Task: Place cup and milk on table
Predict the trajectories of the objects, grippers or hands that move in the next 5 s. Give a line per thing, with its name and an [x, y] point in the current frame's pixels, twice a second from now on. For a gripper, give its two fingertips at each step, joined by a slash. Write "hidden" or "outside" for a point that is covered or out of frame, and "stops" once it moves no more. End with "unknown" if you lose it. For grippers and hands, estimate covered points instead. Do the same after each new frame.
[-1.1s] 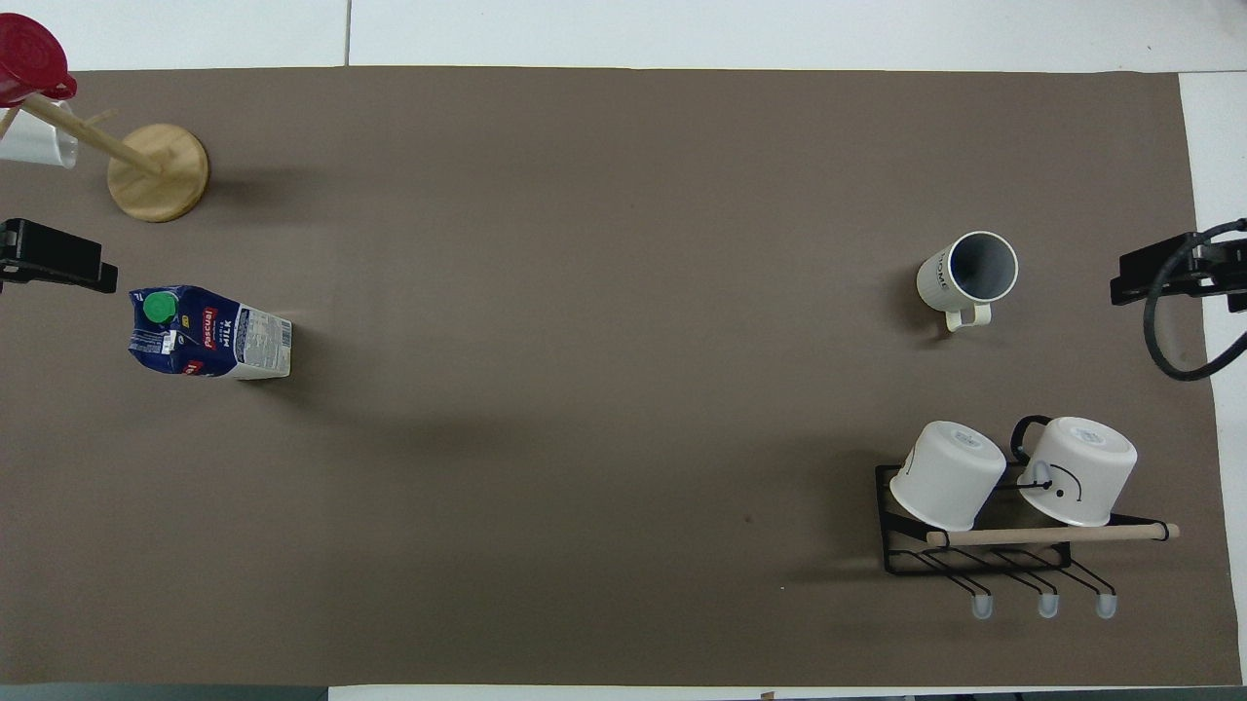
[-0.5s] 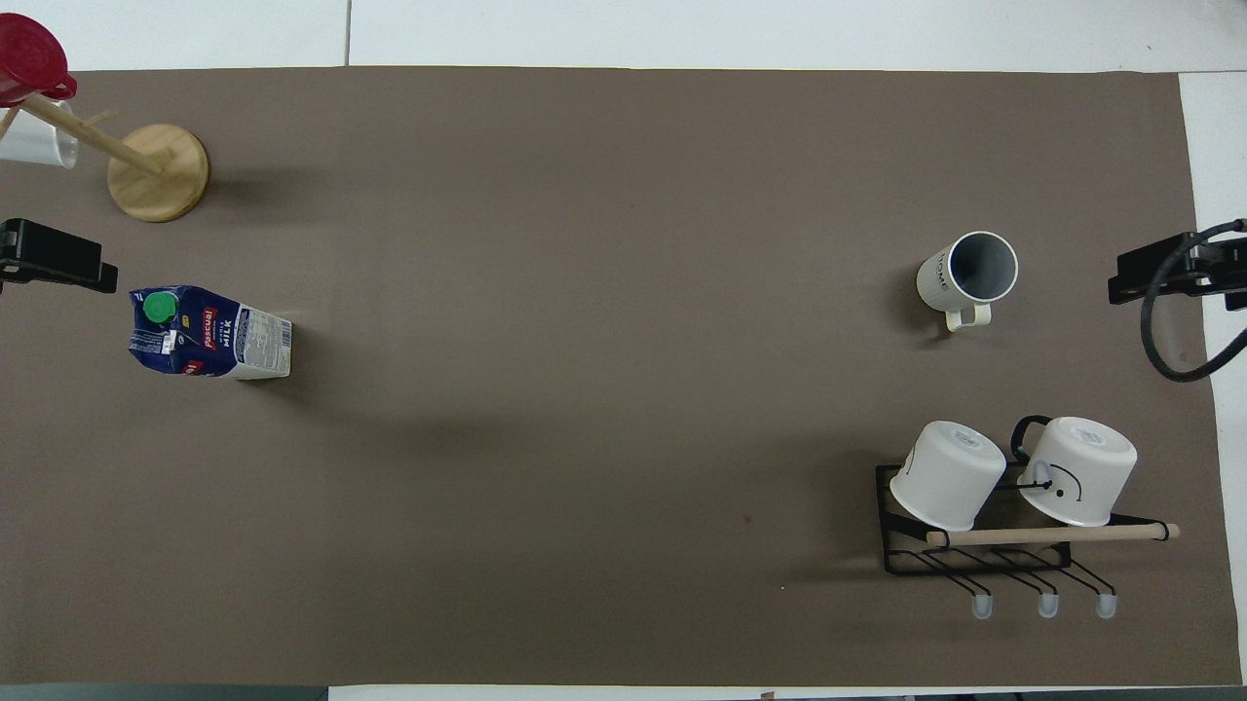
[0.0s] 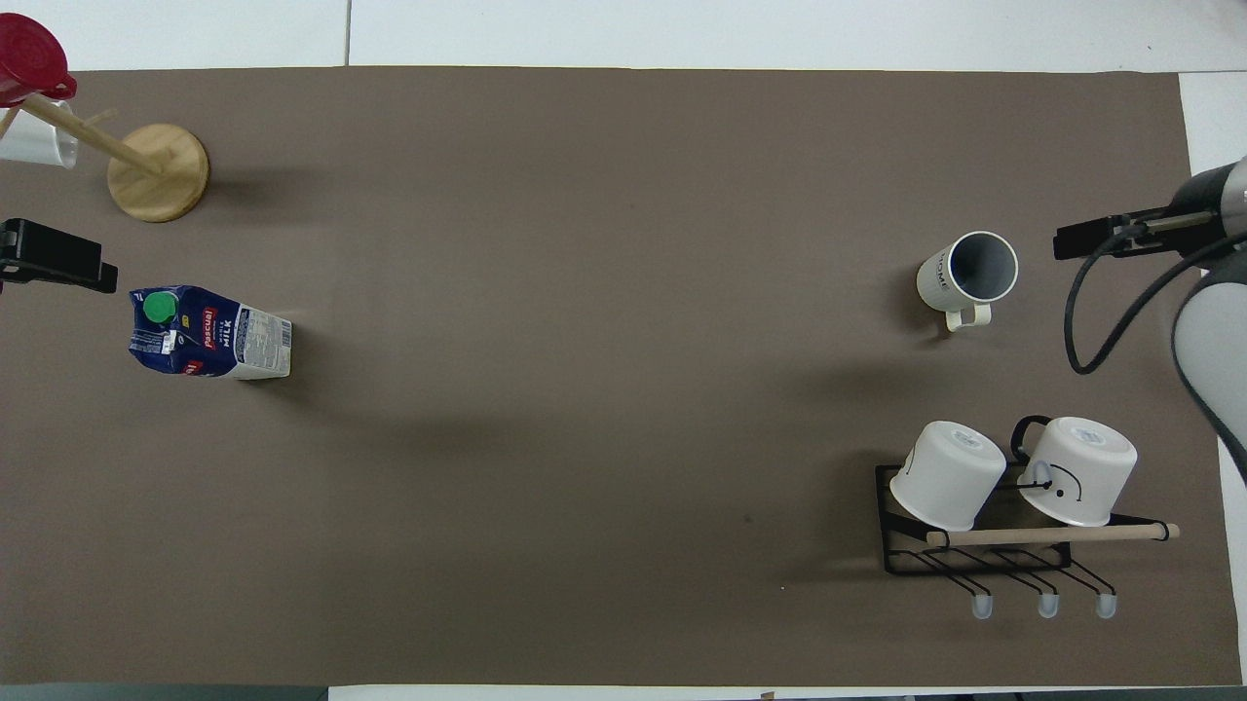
white mug with dark interior: [968, 276] [968, 276] [968, 276] [965, 274] [954, 265] [857, 254] [720, 282] [663, 316] [672, 323] stops
blue milk carton with green cap: [210, 335] [210, 335] [210, 335] [210, 335] [210, 335] [210, 335] [210, 335] [210, 335] [210, 334] [210, 328] [267, 287]
robot's left gripper: [102, 278]/outside [102, 278]/outside [102, 278]/outside [102, 278]/outside [102, 278]/outside [112, 271]/[6, 273] [155, 277]/[59, 281] [182, 300]/[98, 310] [215, 314]/[135, 325] [193, 313]/[158, 318] [252, 269]/[215, 277]
robot's right gripper: [1160, 236]/[1062, 247] [1073, 205]/[994, 226] [1042, 236]/[975, 266] [1021, 250]/[980, 268] [991, 249]/[988, 251] [905, 228]/[902, 229] [749, 267]/[746, 268] [695, 304]/[692, 305] [706, 311]/[703, 312] [698, 311]/[687, 315] [802, 253]/[728, 267]

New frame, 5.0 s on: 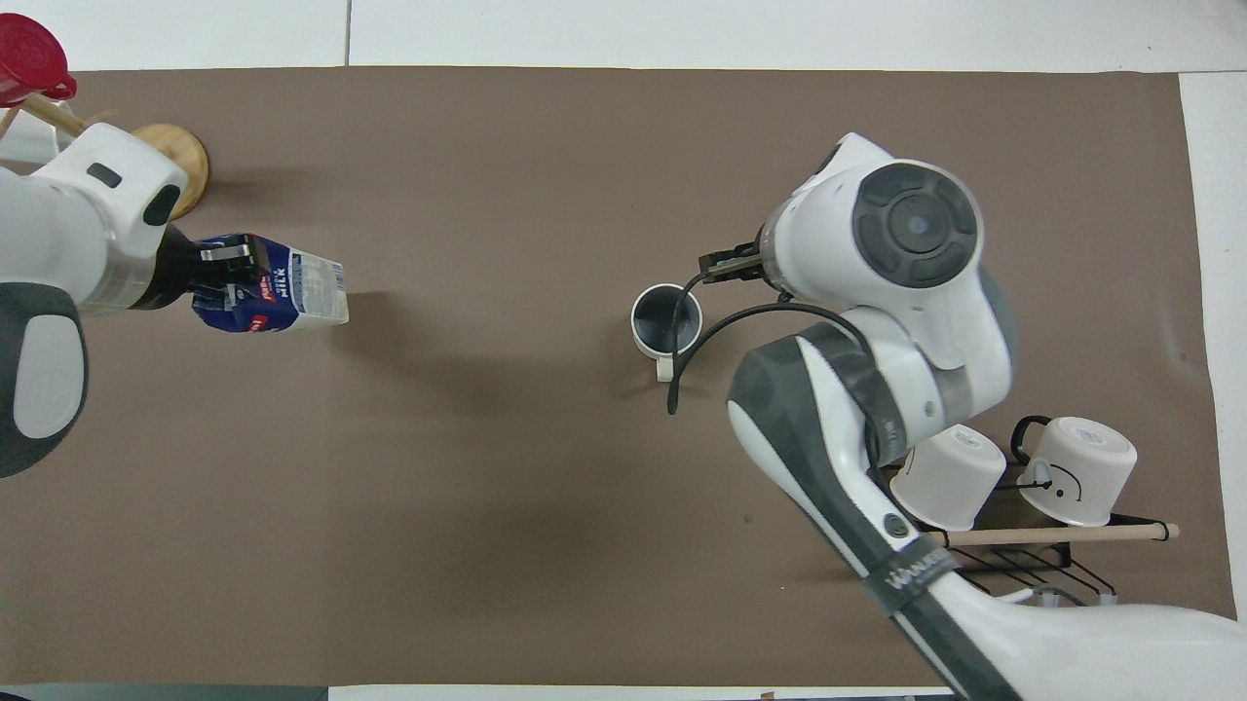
blue milk carton with green cap: [269, 286] [483, 275] [564, 291] [575, 301] [579, 310] stops
robot's left gripper: [257, 268]/[219, 276] [486, 256]/[450, 265] [572, 274]/[538, 281] [586, 287]/[552, 293] [594, 301]/[560, 307] [615, 293]/[545, 305] [567, 272]/[479, 293] [352, 273]/[256, 289] [186, 253]/[89, 265] [102, 258]/outside [102, 273]/outside
robot's right gripper: [808, 251]/[732, 265] [1059, 250]/[957, 243] outside/[1143, 281] outside/[1143, 291] stops

